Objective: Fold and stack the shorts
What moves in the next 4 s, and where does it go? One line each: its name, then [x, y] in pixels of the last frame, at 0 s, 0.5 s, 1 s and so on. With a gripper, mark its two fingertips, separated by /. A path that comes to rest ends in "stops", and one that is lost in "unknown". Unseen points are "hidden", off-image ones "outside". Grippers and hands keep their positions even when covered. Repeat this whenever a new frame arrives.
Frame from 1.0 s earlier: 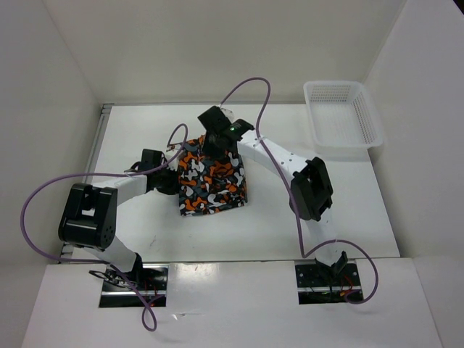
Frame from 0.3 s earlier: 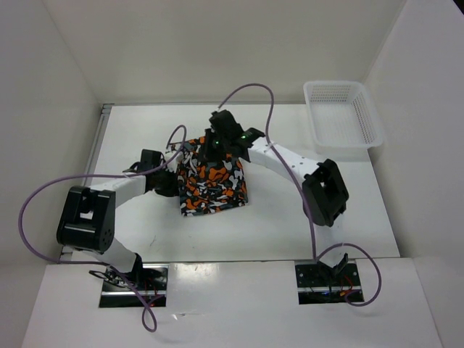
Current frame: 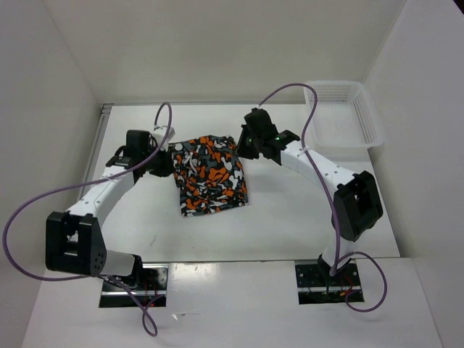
robot's left gripper: [172, 169]/[175, 170] [186, 172]/[199, 177] [196, 174]/[196, 174] [182, 179]/[184, 180] [170, 161]/[184, 166] [184, 173]/[195, 177] [182, 177]/[193, 181] [172, 144]/[191, 152] [133, 146]/[159, 154]
robot's right gripper: [233, 153]/[234, 153] [244, 163]/[245, 163] [249, 167]/[250, 167] [249, 168]/[250, 168] [237, 182]/[238, 182] [231, 161]/[232, 161] [226, 160]/[227, 160] [225, 115]/[246, 122] [297, 133]/[318, 146]

